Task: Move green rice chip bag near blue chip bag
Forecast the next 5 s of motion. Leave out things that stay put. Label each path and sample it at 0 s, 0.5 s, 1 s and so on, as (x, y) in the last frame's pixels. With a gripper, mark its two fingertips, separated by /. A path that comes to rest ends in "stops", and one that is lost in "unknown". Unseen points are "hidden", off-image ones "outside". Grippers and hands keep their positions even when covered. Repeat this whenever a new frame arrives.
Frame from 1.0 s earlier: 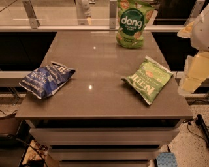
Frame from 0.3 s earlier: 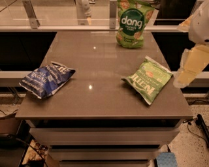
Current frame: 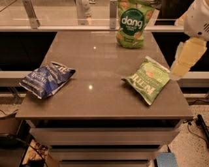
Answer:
robot gripper with yellow fingers: (174, 78)/(173, 75) (171, 65)/(170, 62) (168, 52)/(167, 50) (161, 42)/(161, 40) (154, 35)/(154, 33) (152, 34)/(151, 31) (149, 32)/(149, 30) (146, 30)/(146, 28) (141, 27)/(141, 25) (137, 27)/(137, 25) (134, 29)/(134, 27)

